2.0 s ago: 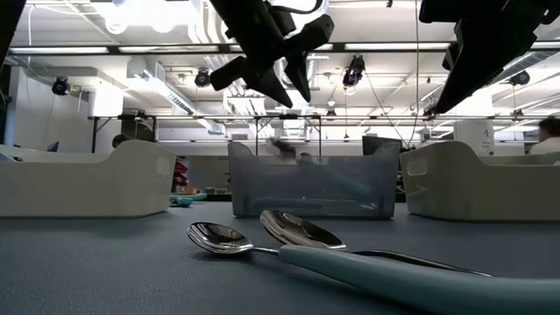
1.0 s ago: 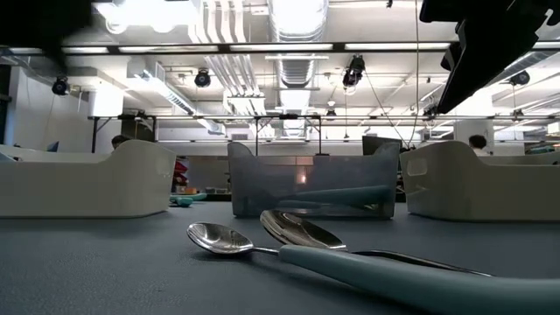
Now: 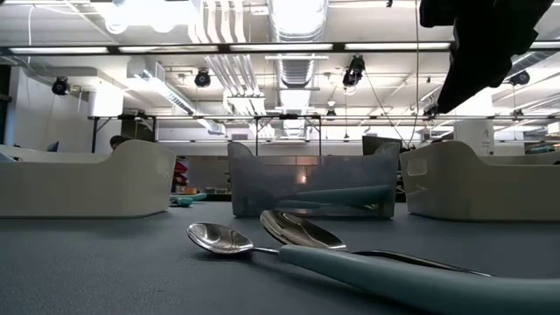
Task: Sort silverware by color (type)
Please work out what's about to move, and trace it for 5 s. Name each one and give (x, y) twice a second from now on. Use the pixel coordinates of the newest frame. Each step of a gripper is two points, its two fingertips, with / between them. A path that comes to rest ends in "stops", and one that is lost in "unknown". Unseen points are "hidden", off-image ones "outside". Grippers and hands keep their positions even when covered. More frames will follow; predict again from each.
silver spoon: hidden hidden hidden hidden (294, 16) (331, 26) (357, 32) (357, 34) (359, 33) (373, 26) (379, 25)
robot's left gripper: outside outside outside (72, 93)/(72, 93) (269, 5)/(269, 5) (331, 13)/(331, 13) (353, 20)/(353, 20) (352, 17)/(353, 17) (353, 16)/(353, 16) (362, 3)/(362, 3) (362, 4)/(362, 4)
robot's right gripper: (442, 104)/(442, 110) (442, 104)/(442, 111) (442, 104)/(442, 111) (406, 65)/(409, 78) outside/(372, 21) (362, 6)/(365, 24) (361, 12)/(364, 30) (360, 15)/(363, 32) (365, 25)/(369, 41) (365, 24)/(368, 40) (367, 31)/(367, 32)

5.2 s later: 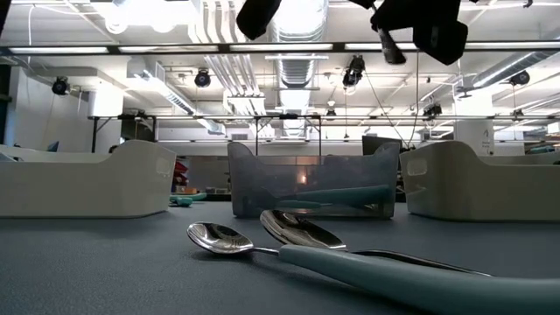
large silver spoon: (367, 245) (367, 245) (367, 245) (367, 245) (367, 245) (358, 246) (349, 247) (342, 248) (337, 248) hidden hidden
teal-handled spoon: (385, 273) (385, 273) (385, 273) (385, 273) (385, 273) (380, 275) (375, 277) (369, 279) (364, 280) stops
silver spoon: (382, 25) (422, 45) (487, 102) hidden hidden hidden hidden hidden hidden hidden hidden
robot's left gripper: (367, 2)/(368, 2) (365, 15)/(375, 2) (365, 8)/outside outside outside outside outside outside outside outside outside
robot's right gripper: (371, 25)/(371, 26) (413, 35)/(413, 35) (498, 113)/(498, 113) (505, 116)/(505, 117) (464, 74)/(466, 90) (449, 177)/(455, 195) (401, 241)/(409, 246) (369, 251)/(380, 252) (346, 221)/(362, 227) (382, 262)/(389, 260) (444, 189)/(444, 189)

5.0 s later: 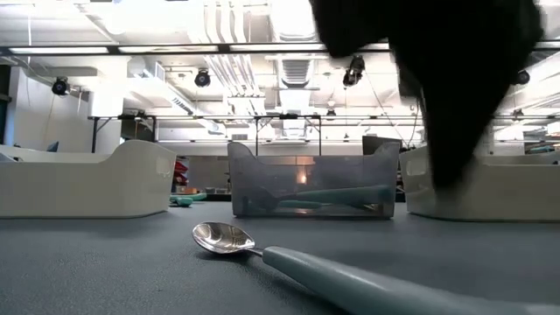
silver spoon: hidden hidden hidden hidden hidden hidden hidden (48, 111) (188, 108) (269, 84) (284, 73)
robot's left gripper: outside outside outside outside outside outside outside outside (221, 100)/(221, 100) (274, 84)/(274, 84) (293, 69)/(293, 69)
robot's right gripper: (444, 189)/(444, 189) (455, 111)/(455, 111) (477, 157)/(479, 157) (461, 136)/(468, 139) (454, 129)/(460, 132) (448, 130)/(454, 133) (445, 136)/(451, 138) (388, 91)/(396, 100) (309, 34)/(318, 55) (295, 60)/(305, 79) (289, 55)/(298, 73)

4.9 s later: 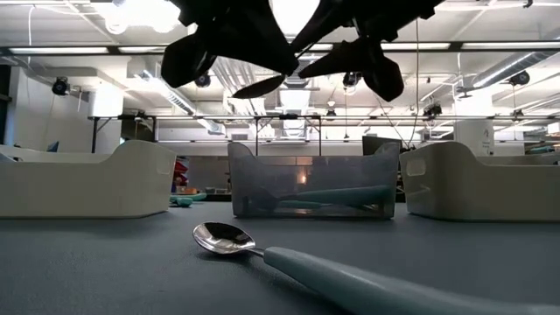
silver spoon: (283, 72) (299, 83) (352, 99) (444, 109) hidden hidden hidden hidden hidden hidden hidden
robot's left gripper: (292, 68)/(292, 68) (295, 73)/(295, 73) (306, 51)/(313, 41) (277, 34)/(284, 30) (265, 88)/(270, 87) (280, 163)/(286, 161) (277, 185)/(281, 186) (283, 182)/(287, 183) (277, 186)/(282, 187) (273, 194)/(281, 195) (270, 201)/(281, 202)
robot's right gripper: (289, 56)/(299, 74) (293, 63)/(293, 63) (347, 77)/(347, 77) (431, 83)/(431, 84) (451, 120)/(451, 120) (434, 121)/(436, 118) (425, 120)/(429, 118) stops

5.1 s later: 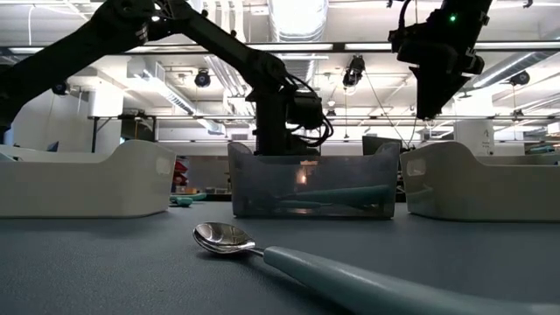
teal-handled fork: (308, 205) (311, 176) (315, 146) (322, 137) (316, 164) (303, 192) stops
robot's left gripper: (269, 206)/(280, 207) (273, 209)/(276, 209) (301, 155)/(304, 154) (303, 134)/(305, 133) (286, 133)/(290, 131) (280, 132)/(285, 130) (271, 134)/(274, 134) (219, 155)/(220, 155) (164, 171)/(168, 173) (157, 191)/(161, 193) (158, 192)/(162, 194)
robot's right gripper: (421, 119)/(428, 118) (421, 119)/(428, 118) (421, 119)/(427, 118) (419, 120)/(424, 118) (415, 119)/(419, 118) (414, 119)/(416, 117) (412, 122)/(414, 119) (413, 143)/(416, 140) (399, 147)/(406, 145) (379, 141)/(387, 141) (380, 143)/(390, 142)

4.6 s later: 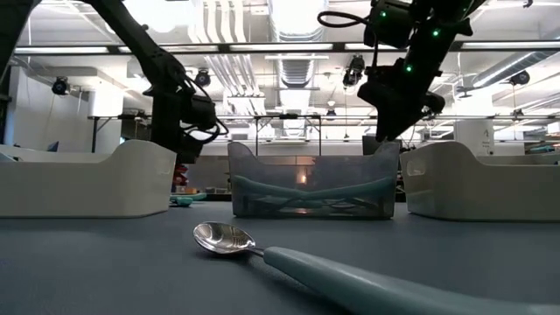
teal-handled utensil: (177, 198) (177, 198) (176, 198) (176, 195) (177, 191) (183, 180) (225, 137) (286, 92) (298, 107) (307, 129) (313, 162)
robot's left gripper: (157, 192)/(161, 194) (158, 192)/(162, 194) (162, 193)/(166, 193) (165, 194)/(169, 194) (161, 205)/(164, 206) (170, 184)/(171, 185) (229, 139)/(230, 138) (294, 94)/(295, 92) (309, 114)/(311, 112) (305, 124)/(311, 118) (275, 139)/(286, 135)

